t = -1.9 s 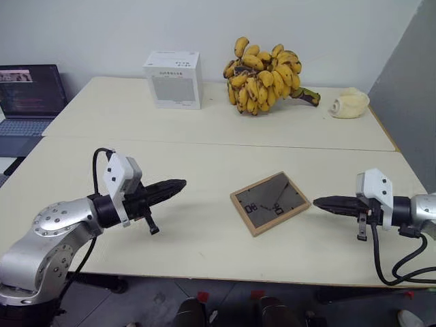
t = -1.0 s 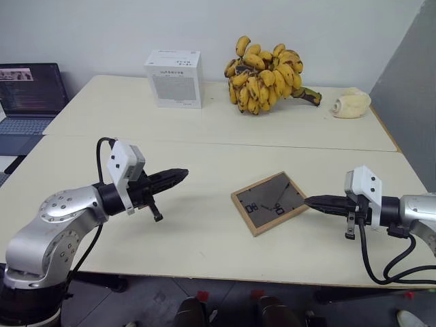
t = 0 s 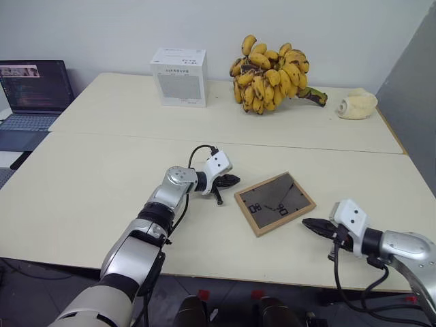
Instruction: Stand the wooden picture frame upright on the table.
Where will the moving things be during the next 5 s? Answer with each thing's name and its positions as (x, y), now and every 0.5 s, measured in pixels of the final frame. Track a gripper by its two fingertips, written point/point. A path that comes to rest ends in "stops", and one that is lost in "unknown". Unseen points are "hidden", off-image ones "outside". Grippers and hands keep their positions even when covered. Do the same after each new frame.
wooden picture frame: (275, 204) (272, 204) (270, 207) (270, 208) (268, 208) (265, 208) (259, 209) (249, 208) (242, 207) (239, 207) (236, 207)
left gripper: (240, 178)/(240, 181) (245, 192)/(244, 194) (234, 199)/(234, 201) (229, 204)/(228, 205) (233, 214)/(231, 215) (228, 212)/(225, 213) (233, 208)/(226, 212) (237, 208)/(227, 213) (239, 212)/(228, 218) (241, 212)/(231, 218) (243, 212)/(233, 218)
right gripper: (302, 222)/(302, 220) (298, 211)/(299, 208) (290, 199)/(290, 197) (295, 201)/(295, 199) (294, 204)/(295, 202) (290, 204)/(290, 202) (281, 203)/(281, 201) (268, 201)/(269, 199) (261, 199)/(262, 197) (259, 198)/(260, 196) (257, 198)/(258, 196)

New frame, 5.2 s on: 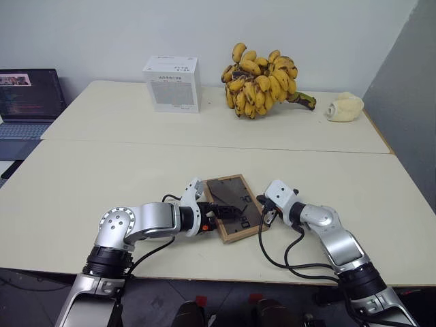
wooden picture frame: (234, 207) (240, 202) (238, 193) (222, 159) (236, 131) (255, 123) (253, 115) (248, 110) (248, 112) (237, 123) (238, 147)
left gripper: (243, 212)/(234, 219) (240, 209)/(234, 214) (236, 200)/(232, 204) (219, 170)/(215, 173) (228, 146)/(223, 145) (245, 138)/(238, 135) (242, 133)/(236, 130) (240, 127)/(235, 125) (241, 128)/(236, 125) (230, 138)/(226, 137) (232, 160)/(227, 161)
right gripper: (256, 198)/(257, 196) (254, 190)/(254, 188) (263, 188)/(264, 186) (282, 176)/(285, 172) (249, 135)/(263, 119) (244, 132)/(260, 106) (246, 127)/(261, 103) (241, 119)/(259, 100) (248, 131)/(268, 105) (275, 163)/(288, 133) (279, 162)/(283, 140)

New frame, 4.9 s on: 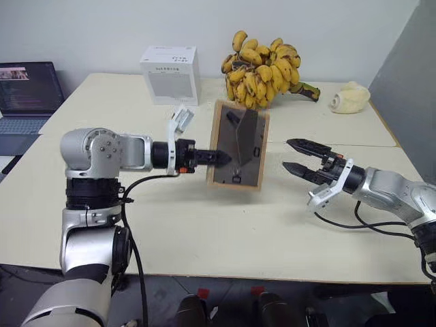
wooden picture frame: (238, 146) (240, 151) (243, 150) (243, 151) (247, 150) (247, 149) (244, 157) (238, 150) (221, 126) (212, 165) (209, 178)
left gripper: (232, 159)/(227, 160) (233, 163)/(228, 164) (236, 163)/(232, 164) (237, 163)/(232, 165) (239, 163)/(234, 164) (238, 162)/(232, 164) (231, 160)/(221, 166) (192, 196)/(184, 175) (175, 191)/(161, 169) (168, 184)/(153, 163) (172, 179)/(156, 159)
right gripper: (282, 163)/(286, 141) (266, 156)/(271, 136) (260, 149)/(263, 128) (260, 141)/(260, 120) (261, 131)/(262, 124) (261, 129)/(262, 123) (255, 137)/(255, 130) (249, 141)/(250, 134) (226, 150)/(231, 144) (213, 196)/(218, 190) (213, 207)/(217, 200)

